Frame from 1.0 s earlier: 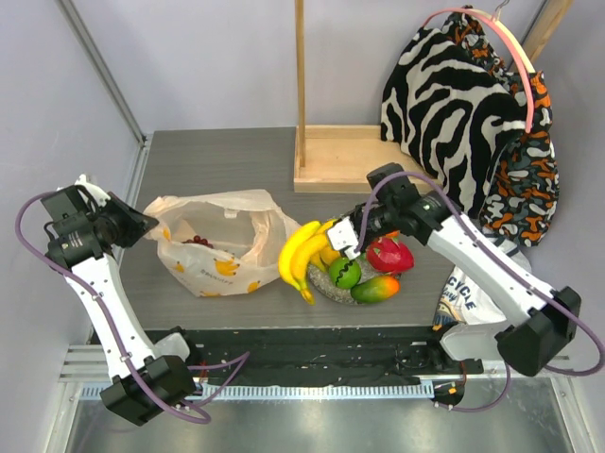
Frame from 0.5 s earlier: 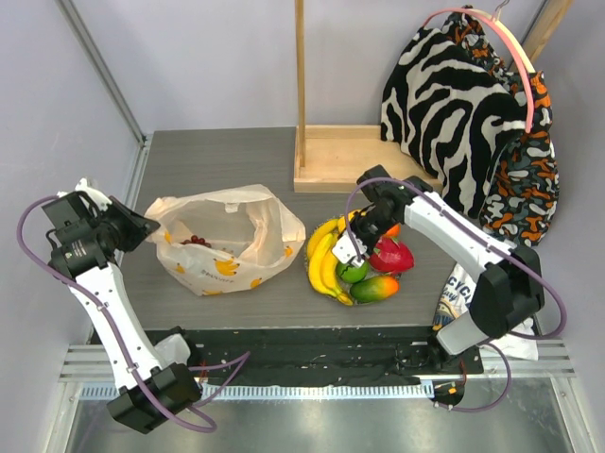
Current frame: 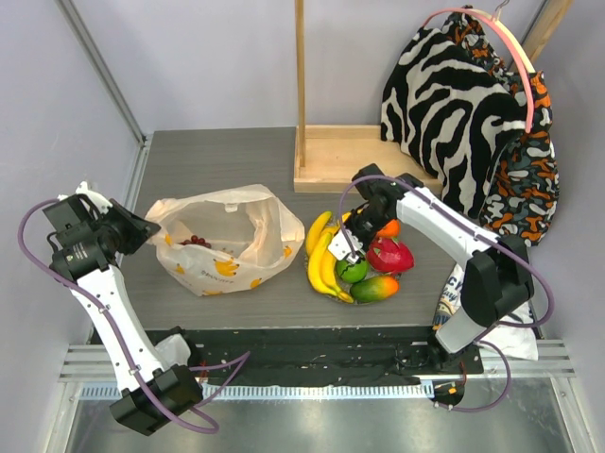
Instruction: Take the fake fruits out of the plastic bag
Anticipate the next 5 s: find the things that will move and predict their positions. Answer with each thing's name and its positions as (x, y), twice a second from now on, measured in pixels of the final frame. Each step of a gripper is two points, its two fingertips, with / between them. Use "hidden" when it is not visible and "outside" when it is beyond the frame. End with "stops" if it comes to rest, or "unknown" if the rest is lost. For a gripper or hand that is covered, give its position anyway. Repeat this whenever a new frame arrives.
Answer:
dark red grape bunch: (196, 250) (196, 250) (196, 250) (196, 250) (196, 254) (194, 265) (193, 265) (192, 265) (205, 238) (211, 240) (214, 238)
banana-print plastic bag: (225, 240) (225, 240) (225, 240) (228, 240) (225, 244) (214, 253) (216, 254) (218, 252) (218, 253) (215, 247) (213, 243)
robot's left gripper: (156, 226)/(157, 226) (158, 227)/(159, 227) (160, 228)/(160, 227) (167, 221)/(168, 220) (176, 240)/(177, 239) (146, 275)/(147, 274) (160, 268)/(160, 268) (162, 263)/(162, 263) (162, 265)/(163, 264) (159, 243)/(160, 242) (153, 221)/(153, 221)
robot's right gripper: (343, 246)/(338, 240) (358, 254)/(339, 235) (352, 236)/(333, 208) (243, 209)/(245, 185) (231, 299)/(231, 286) (229, 287)/(234, 270) (196, 265)/(207, 247) (191, 268)/(195, 261) (204, 234)/(204, 234) (210, 221)/(210, 221) (216, 230)/(216, 230)

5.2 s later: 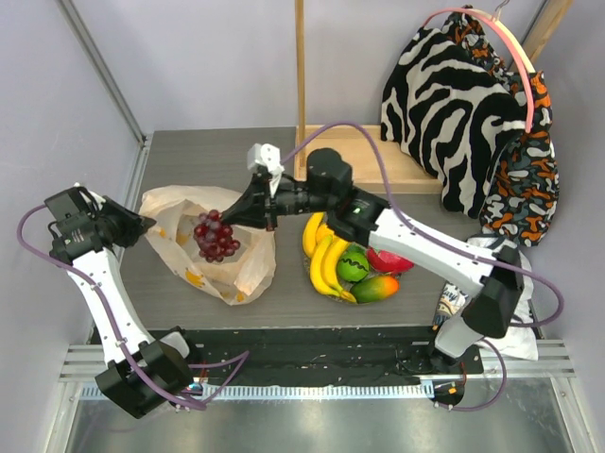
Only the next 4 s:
dark red grape bunch: (216, 236) (287, 234) (358, 231) (368, 246) (375, 261) (370, 267) (370, 260) stops
robot's left gripper: (152, 221)/(152, 221) (154, 223)/(154, 222) (155, 223)/(155, 223) (156, 225)/(156, 224) (157, 226)/(157, 226) (159, 229)/(159, 229) (159, 230)/(160, 230) (138, 218)/(156, 192) (109, 172)/(145, 157)
robot's right gripper: (223, 216)/(223, 216) (320, 177)/(321, 177) (362, 215)/(362, 215) (370, 233)/(370, 232) (373, 255)/(373, 254) (366, 259)/(366, 258) (365, 262)/(365, 227) (359, 209)/(388, 191) (368, 201)/(401, 188)

